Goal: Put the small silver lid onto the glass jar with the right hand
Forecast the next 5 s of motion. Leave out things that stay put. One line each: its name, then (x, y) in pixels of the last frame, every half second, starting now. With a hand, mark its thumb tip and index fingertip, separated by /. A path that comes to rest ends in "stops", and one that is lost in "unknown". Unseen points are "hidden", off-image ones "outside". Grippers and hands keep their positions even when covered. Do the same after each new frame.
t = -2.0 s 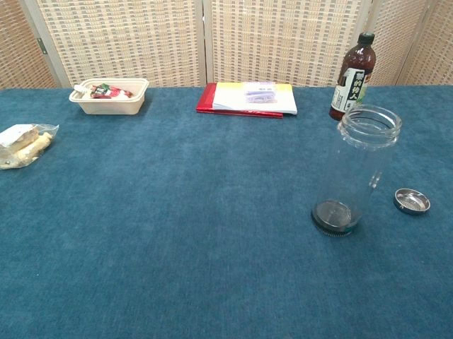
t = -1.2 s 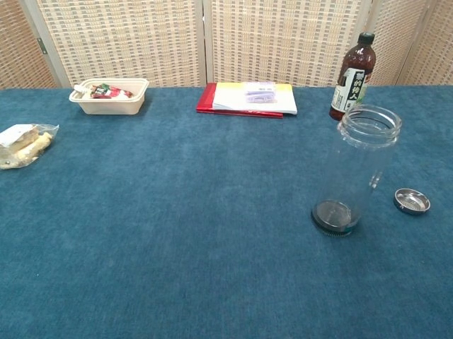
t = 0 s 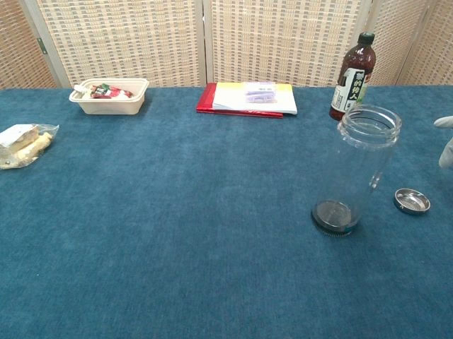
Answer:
small silver lid: (412, 201) (412, 201) (412, 201) (412, 201) (412, 200) (411, 199) (409, 193) (420, 163) (426, 123) (402, 104) (379, 103)
right robot hand: (452, 184)/(444, 166) (444, 197)/(430, 182) (433, 197)/(421, 184) (427, 200)/(418, 189) (420, 204)/(414, 196) (412, 204)/(412, 200) (409, 196)/(413, 193) (419, 160)/(425, 157) (422, 113)/(430, 109) (396, 93)/(405, 88) (373, 92)/(382, 86)

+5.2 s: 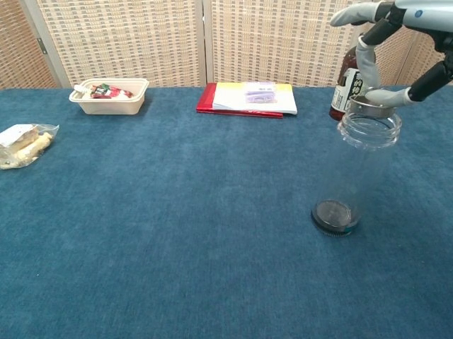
small silver lid: (372, 106) (374, 118) (380, 112) (372, 126) (372, 126) (372, 126) (373, 129) (371, 131) stops
right robot hand: (367, 95)/(375, 90) (371, 107)/(377, 101) (385, 104)/(360, 87) (386, 105)/(356, 84) (394, 100)/(362, 78) (431, 128)/(392, 105) (429, 145)/(391, 123) (428, 140)/(391, 118) outside outside outside

